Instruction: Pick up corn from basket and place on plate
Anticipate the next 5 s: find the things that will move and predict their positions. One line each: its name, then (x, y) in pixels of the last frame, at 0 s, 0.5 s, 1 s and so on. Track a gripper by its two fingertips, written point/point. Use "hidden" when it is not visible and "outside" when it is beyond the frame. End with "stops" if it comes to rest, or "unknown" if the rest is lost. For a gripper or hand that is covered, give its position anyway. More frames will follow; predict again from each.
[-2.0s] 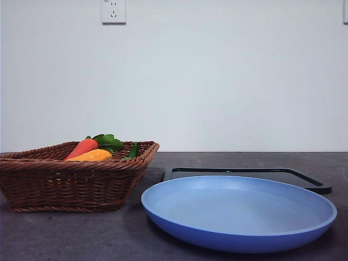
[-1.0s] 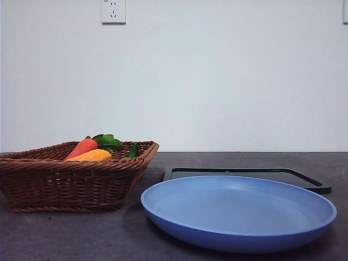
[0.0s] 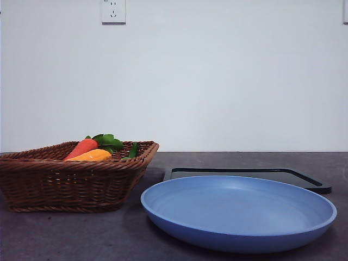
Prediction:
blue plate: (239, 213) (239, 213) (239, 213) (234, 213) (258, 202) (287, 128) (290, 67) (289, 64) (286, 67) (261, 95) (221, 115)
orange-yellow corn cob: (88, 162) (88, 162) (88, 162) (88, 162) (88, 162) (88, 162) (88, 162) (88, 162) (90, 152) (115, 93) (177, 72)
left gripper: outside outside outside outside (0, 57)/(12, 35) (21, 95)/(59, 71) (55, 137)/(96, 129) (65, 166)/(103, 163) (69, 162)/(98, 159) (98, 96)/(132, 94) (158, 81)/(195, 69)
right gripper: outside (303, 125)/(335, 144) (287, 195)/(313, 206) (290, 206)/(301, 209) (313, 175)/(324, 179) outside outside outside outside (319, 82)/(327, 86) (274, 115)/(282, 117)

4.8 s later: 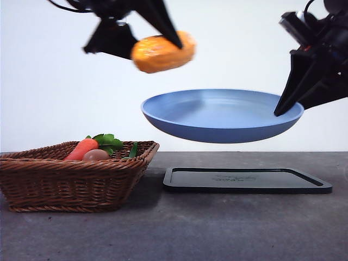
blue plate: (222, 115) (218, 116) (217, 111) (222, 115) (235, 144) (232, 160) (231, 170) stops
orange-yellow corn cob: (163, 52) (200, 104) (211, 100) (235, 111) (242, 142) (238, 157) (236, 165) stops
left gripper: (144, 62)/(181, 48) (182, 112)/(219, 104) (188, 101)/(225, 84) (192, 54)/(224, 23) (187, 45)/(218, 13) (187, 45)/(218, 13) (187, 45)/(218, 13) (187, 45)/(216, 15) (194, 37)/(211, 19) (190, 20)/(193, 17) (151, 2)/(154, 0)
right gripper: (276, 115)/(283, 116) (271, 116)/(279, 117) (270, 114)/(278, 115) (275, 114)/(282, 117) (280, 144)/(286, 147) (276, 161)/(283, 164) (277, 145)/(289, 153) (292, 67)/(307, 81) (302, 11)/(311, 21) (297, 6)/(301, 10) (287, 3)/(291, 6)

